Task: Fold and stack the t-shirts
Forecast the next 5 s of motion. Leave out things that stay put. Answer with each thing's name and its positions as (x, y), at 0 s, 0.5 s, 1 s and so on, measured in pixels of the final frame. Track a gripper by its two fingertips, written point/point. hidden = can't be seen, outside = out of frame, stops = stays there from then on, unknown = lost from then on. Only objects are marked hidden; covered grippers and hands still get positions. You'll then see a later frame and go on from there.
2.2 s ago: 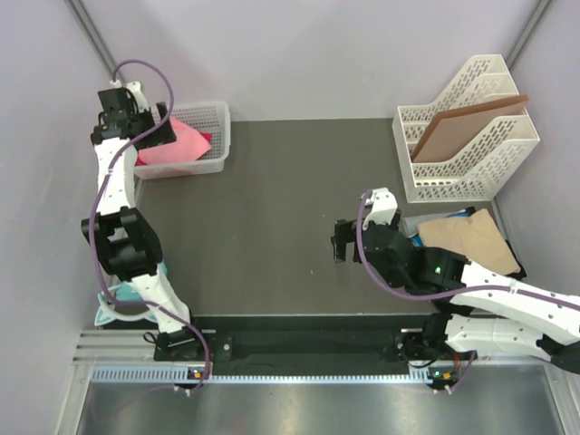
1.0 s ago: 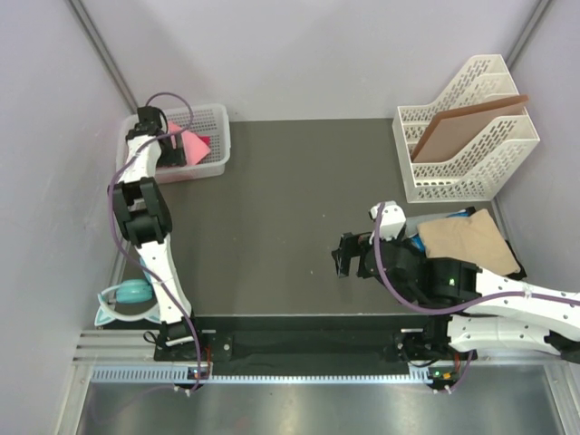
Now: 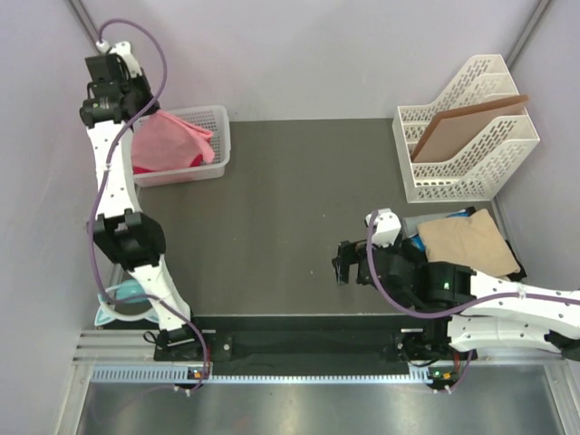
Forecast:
pink t-shirt: (169, 143) (176, 122) (247, 187) (282, 247) (304, 238) (303, 235) (274, 254) (259, 256) (259, 256) (263, 249) (262, 243)
robot's left gripper: (158, 104)/(158, 104) (145, 50)/(145, 50) (259, 162)/(259, 162) (291, 215)/(291, 215) (315, 202)/(315, 202) (329, 217)/(329, 217) (230, 240)/(253, 248) (287, 248)/(301, 273) (287, 259)/(302, 282) (298, 262)/(298, 262) (254, 199)/(254, 199)
robot's right gripper: (334, 259)/(368, 250) (338, 265)/(372, 256) (358, 253)/(393, 249) (355, 253)/(391, 248) (349, 254)/(385, 248) (355, 248)/(392, 246) (347, 258)/(382, 253) (340, 263)/(375, 260) (350, 255)/(386, 255) (353, 253)/(388, 254) (340, 255)/(375, 254)

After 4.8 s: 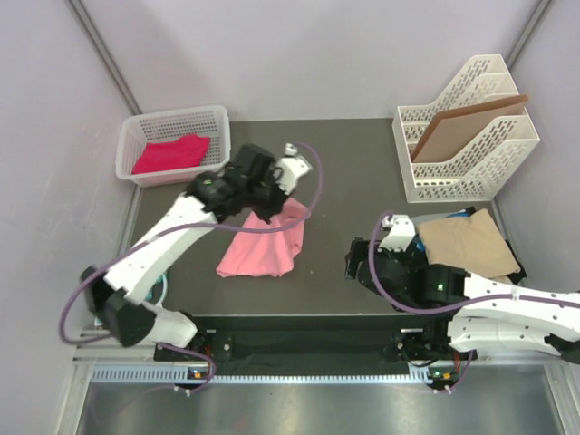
pink t-shirt: (266, 242) (251, 244) (245, 244) (242, 243) (241, 243) (239, 242) (249, 234) (274, 216) (293, 237) (304, 247) (304, 247)
robot's left gripper: (281, 211)/(281, 211) (224, 220)/(224, 220) (204, 215)/(204, 215) (197, 215)/(197, 215) (197, 215)/(197, 215) (198, 213)/(198, 213) (199, 210)/(199, 210) (181, 180)/(181, 180) (209, 231)/(219, 239) (232, 214)/(251, 240) (243, 242)/(261, 263)
robot's right gripper: (348, 254)/(383, 254) (322, 248)/(354, 245) (284, 238)/(309, 234) (296, 233)/(310, 232) (297, 242)/(309, 242) (291, 241)/(296, 241) (307, 233)/(307, 233) (348, 193)/(348, 193) (364, 221)/(364, 221) (361, 223)/(362, 223) (358, 224)/(358, 224)

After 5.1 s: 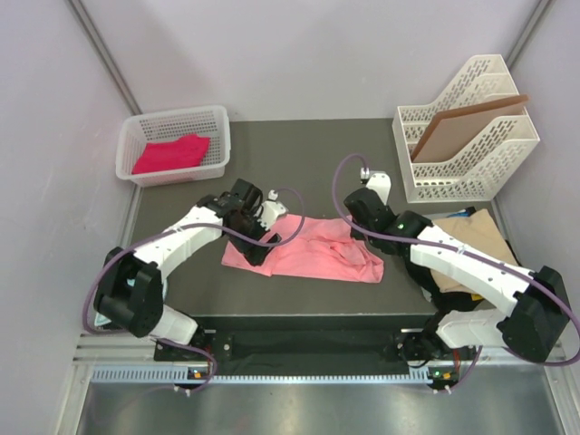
pink t-shirt: (304, 247) (304, 247) (302, 232) (304, 235) (305, 269) (298, 277) stops
robot's left gripper: (244, 243)/(262, 263) (252, 251)/(252, 251) (225, 196)/(225, 196) (168, 203)/(169, 204) (199, 231)/(199, 231) (203, 223)/(206, 226) (187, 220)/(203, 236) (193, 236)/(210, 248) (199, 248)/(211, 255) (194, 246)/(205, 252) (201, 246)/(207, 249)
robot's right gripper: (358, 224)/(358, 224) (358, 225)/(359, 225) (365, 219)/(365, 219) (406, 198)/(406, 198) (383, 207)/(383, 207) (382, 205)/(383, 205) (368, 209)/(391, 211) (381, 202)/(403, 206) (383, 226)/(403, 229) (380, 227)/(399, 230) (380, 230)/(398, 232)

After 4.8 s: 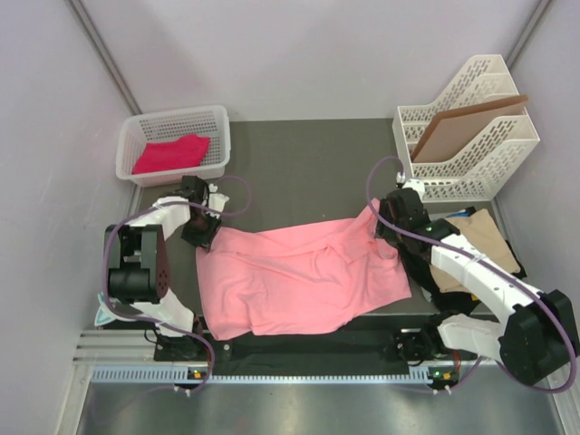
robot's right gripper: (380, 228)/(398, 230) (379, 240)/(395, 242) (365, 239)/(384, 240) (364, 240)/(375, 239) (369, 228)/(372, 228) (356, 234)/(377, 231) (362, 241)/(373, 240) (368, 240)/(370, 240) (373, 229)/(373, 229) stops

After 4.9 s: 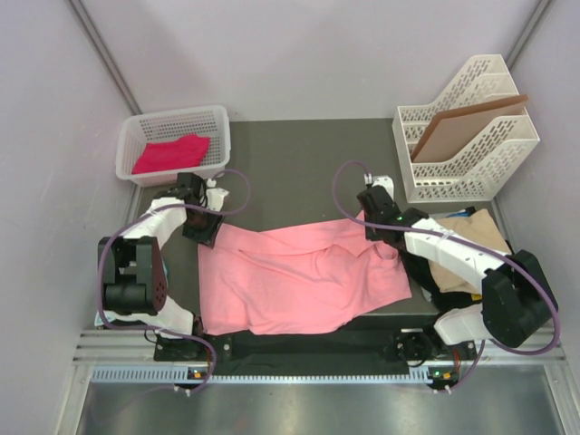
pink t-shirt: (296, 277) (296, 277) (296, 277) (296, 277) (296, 277) (296, 275) (288, 258) (293, 245) (314, 247) (314, 228) (308, 215)
robot's left gripper: (202, 242)/(213, 247) (201, 240)/(208, 243) (195, 245)/(203, 248) (198, 244)/(205, 246) (203, 243)/(204, 244) (201, 219)/(201, 219) (184, 172)/(184, 172) (157, 190)/(157, 190) (114, 174)/(115, 174) (159, 169)/(159, 169) (134, 144)/(134, 144)
robot's right gripper: (375, 230)/(375, 230) (375, 231)/(375, 231) (375, 233)/(376, 233) (375, 233)/(376, 233) (375, 233)/(376, 233) (375, 228)/(376, 228) (383, 195)/(383, 195) (426, 212)/(426, 212) (541, 189)/(542, 189) (451, 151)/(452, 151) (464, 154)/(464, 154)

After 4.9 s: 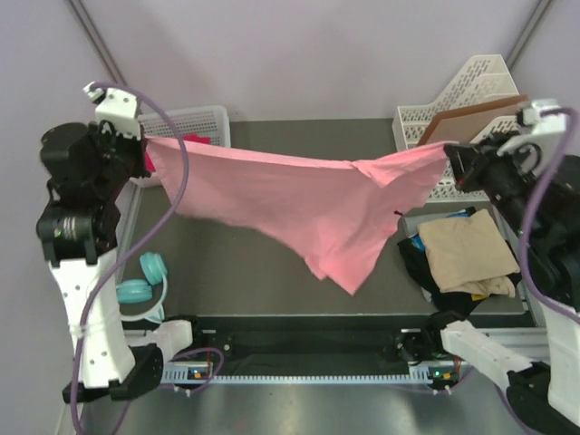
pink t-shirt: (301, 199) (327, 260) (327, 297) (305, 267) (300, 245) (300, 246) (302, 255) (303, 262) stops
robot's left gripper: (143, 139)/(143, 139) (99, 193)/(99, 193) (158, 179)/(158, 179) (187, 206)/(187, 206) (180, 177)/(180, 177) (180, 179)/(180, 179) (180, 201)/(180, 201) (191, 242)/(191, 242) (192, 252)/(193, 252) (177, 216)/(199, 228) (193, 232)/(210, 239)
robot's right gripper: (450, 142)/(450, 142) (564, 239)/(565, 239) (480, 163)/(481, 163) (390, 156)/(390, 156) (380, 150)/(380, 150) (386, 150)/(386, 150) (393, 181)/(394, 181) (392, 201)/(393, 201) (382, 225)/(393, 225) (366, 190)/(387, 189) (366, 202)/(379, 201)

